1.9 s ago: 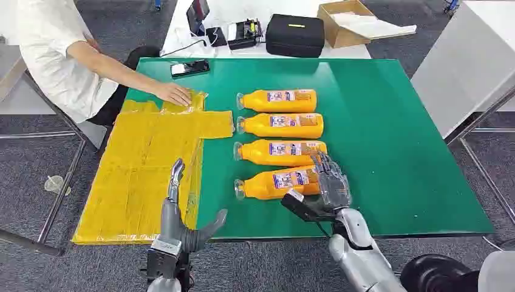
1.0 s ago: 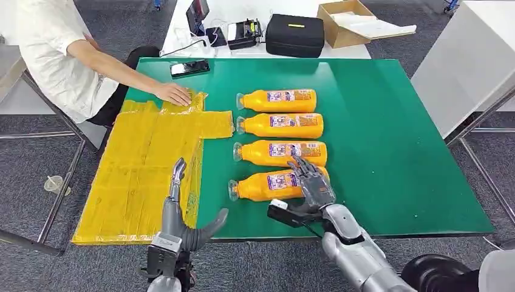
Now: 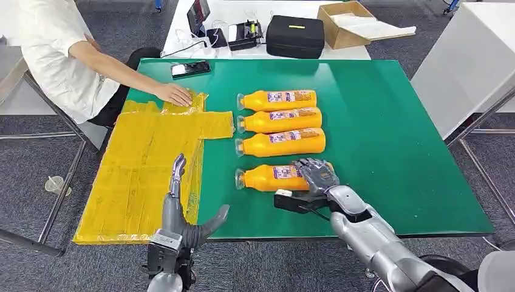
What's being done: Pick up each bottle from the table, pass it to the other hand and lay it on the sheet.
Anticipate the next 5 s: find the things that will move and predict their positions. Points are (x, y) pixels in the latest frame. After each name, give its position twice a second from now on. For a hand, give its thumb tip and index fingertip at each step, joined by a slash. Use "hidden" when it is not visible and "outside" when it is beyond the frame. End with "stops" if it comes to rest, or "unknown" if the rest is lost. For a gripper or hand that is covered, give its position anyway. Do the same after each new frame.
orange detergent bottle: (284, 177) (282, 177) (274, 175) (273, 163) (240, 168) (219, 186) (214, 187) (206, 182) (191, 179) (175, 175) (187, 174)
left robot hand: (227, 206)/(183, 155) (227, 205)/(183, 154) (224, 203)/(184, 156) (236, 214)/(209, 168) (244, 213)/(219, 170) (245, 204)/(220, 167) (240, 199)/(222, 163) (231, 194)/(220, 168) (210, 192)/(201, 162) (188, 190)/(182, 156) (199, 186)/(195, 154)
right robot hand: (285, 192)/(295, 163) (288, 190)/(293, 165) (283, 203)/(290, 170) (276, 191)/(291, 160) (251, 197)/(265, 163) (245, 213)/(241, 174) (239, 216)/(236, 175) (222, 231)/(230, 170) (231, 222)/(249, 166) (240, 213)/(268, 162) (251, 206)/(273, 159)
human hand on the left: (191, 94)/(192, 103) (188, 96)/(191, 105) (192, 95)/(193, 102) (213, 107)/(214, 112) (219, 115)/(220, 120) stops
human hand on the right: outside outside outside outside outside outside outside outside outside (513, 169)/(508, 182) (511, 169)/(497, 187)

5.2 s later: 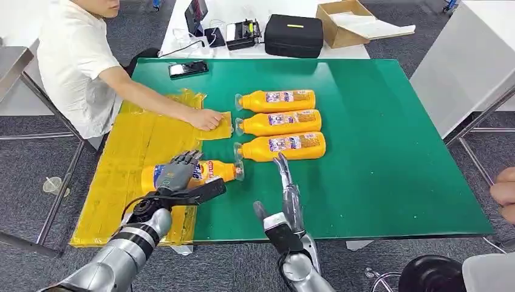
orange detergent bottle: (192, 174) (192, 174) (192, 174) (192, 175) (191, 175) (189, 176) (173, 145) (164, 115) (167, 102) stops
orange detergent bottle: (280, 147) (280, 147) (280, 147) (295, 156) (302, 166) (298, 176) (296, 175) (296, 169) (296, 165) (278, 165) (261, 164)
left robot hand: (203, 185)/(200, 152) (204, 183)/(204, 154) (204, 182)/(209, 150) (218, 201)/(215, 157) (229, 214)/(219, 161) (235, 216)/(221, 162) (240, 215)/(225, 162) (242, 214)/(228, 161) (244, 214)/(230, 161) (242, 203)/(216, 159) (235, 198)/(208, 161)
right robot hand: (256, 203)/(275, 158) (271, 200)/(279, 158) (273, 200)/(282, 159) (280, 205)/(297, 163) (288, 206)/(310, 164) (297, 199)/(321, 160) (304, 190)/(327, 157) (308, 183)/(328, 156) (310, 179)/(327, 156) (300, 196)/(310, 165) (277, 198)/(292, 165)
human hand on the left: (222, 116)/(220, 123) (222, 116)/(220, 123) (221, 115)/(220, 122) (249, 139)/(251, 148) (258, 153)/(260, 170) (238, 154)/(234, 185) (198, 128)/(196, 152) (185, 96)/(186, 104) (199, 71)/(202, 67) (222, 82)/(223, 88) (230, 81)/(230, 87)

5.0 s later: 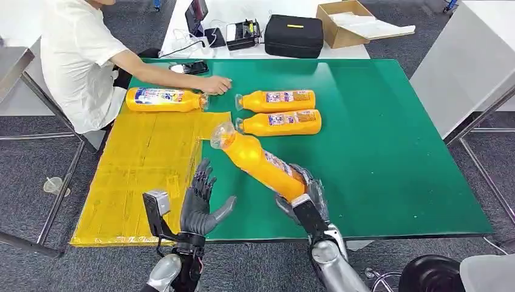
orange detergent bottle: (261, 164) (235, 175) (217, 178) (208, 181) (196, 177) (175, 169) (175, 180) (173, 181) (175, 176) stops
left robot hand: (235, 198)/(208, 161) (235, 196)/(208, 159) (233, 192)/(207, 155) (231, 187)/(208, 149) (216, 180)/(203, 157) (206, 173)/(187, 156) (188, 198)/(185, 160) (191, 196)/(187, 162) (196, 189)/(190, 156) (198, 187)/(194, 155) (198, 188)/(197, 158)
right robot hand: (277, 198)/(292, 165) (256, 207)/(268, 173) (244, 210)/(252, 174) (234, 212)/(241, 176) (224, 222)/(241, 169) (233, 221)/(250, 173) (283, 186)/(319, 150) (288, 185)/(325, 150) (288, 186)/(326, 151) stops

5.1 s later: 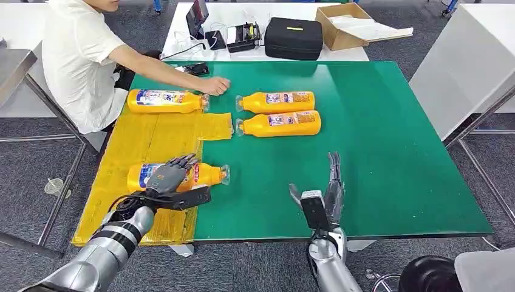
orange detergent bottle: (178, 177) (183, 180) (189, 184) (187, 182) (181, 177) (176, 167) (170, 150) (165, 133) (162, 123) stops
orange detergent bottle: (279, 123) (283, 125) (287, 127) (291, 142) (296, 165) (299, 177) (299, 173) (299, 169) (299, 165) (297, 164) (272, 169)
left robot hand: (198, 189)/(198, 159) (210, 191)/(197, 153) (222, 194)/(196, 147) (229, 194)/(196, 146) (232, 193)/(197, 148) (234, 192)/(198, 149) (237, 193)/(201, 149) (240, 195)/(204, 150) (241, 195)/(205, 150) stops
right robot hand: (291, 185)/(330, 153) (302, 183)/(334, 156) (313, 182)/(337, 158) (310, 187)/(332, 159) (298, 196)/(321, 160) (293, 199)/(315, 159) (297, 192)/(317, 157) (300, 185)/(318, 154) (304, 180)/(320, 153) (309, 179)/(321, 154) (286, 187)/(295, 159)
human hand on the left: (229, 81)/(229, 88) (242, 99)/(240, 108) (255, 116)/(252, 128) (250, 136)/(246, 149) (231, 160)/(229, 171) (221, 161)/(221, 170) (223, 131)/(225, 134) (226, 101)/(230, 99) (229, 84)/(234, 81) (231, 86)/(239, 89) (232, 86)/(239, 88)

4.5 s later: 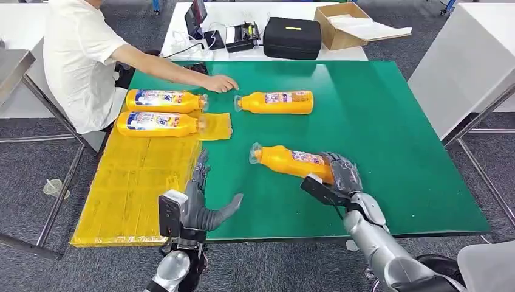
orange detergent bottle: (297, 164) (272, 169) (247, 174) (229, 178) (224, 175) (224, 173) (225, 176) (218, 178) (203, 178) (184, 182) (176, 182)
left robot hand: (241, 194)/(206, 151) (241, 191)/(208, 150) (241, 188)/(210, 150) (241, 183)/(210, 147) (240, 173)/(212, 140) (239, 169)/(219, 143) (241, 172)/(225, 150) (237, 173)/(222, 153) (227, 178)/(216, 156) (210, 196)/(214, 163) (205, 196)/(206, 164)
right robot hand: (309, 179)/(321, 154) (286, 187)/(295, 159) (263, 195)/(270, 163) (246, 202)/(249, 168) (239, 203)/(244, 169) (236, 205)/(246, 171) (234, 212)/(247, 167) (256, 206)/(277, 161) (291, 192)/(319, 158) (304, 184)/(322, 152) (301, 181)/(324, 151)
human hand on the right: outside outside outside outside outside outside outside outside outside (489, 171)/(474, 186) (476, 170)/(461, 184)

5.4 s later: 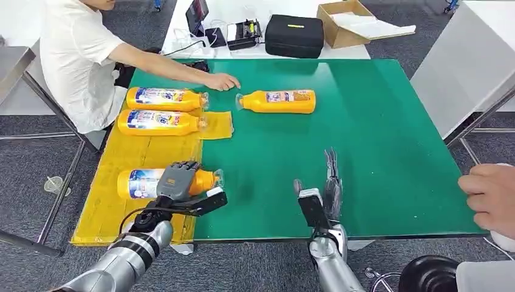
orange detergent bottle: (170, 182) (171, 172) (171, 172) (171, 172) (174, 177) (173, 177) (170, 172) (158, 148) (157, 138) (160, 138) (164, 135)
orange detergent bottle: (276, 101) (277, 105) (282, 119) (290, 150) (291, 170) (290, 174) (289, 174) (290, 172) stops
left robot hand: (202, 196)/(198, 164) (205, 186)/(203, 156) (205, 187)/(204, 156) (205, 187)/(204, 156) (222, 201)/(219, 153) (239, 194)/(227, 148) (248, 196)/(229, 147) (251, 195)/(230, 145) (253, 195)/(232, 146) (253, 197)/(231, 147) (252, 198)/(232, 150)
right robot hand: (297, 181)/(326, 152) (291, 183)/(327, 153) (292, 185)/(330, 153) (292, 185)/(330, 154) (290, 195)/(320, 159) (289, 202)/(311, 162) (307, 196)/(323, 156) (301, 191)/(315, 151) (287, 191)/(300, 152) (283, 186)/(300, 148) (282, 187)/(299, 148)
human hand on the left: (233, 85)/(240, 88) (243, 96)/(247, 97) (256, 118)/(250, 129) (258, 143)/(252, 154) (257, 160)/(251, 173) (254, 155)/(246, 173) (192, 160)/(183, 182) (178, 137)/(173, 155) (177, 127)/(171, 145) (179, 127)/(173, 146) (180, 123)/(174, 144)

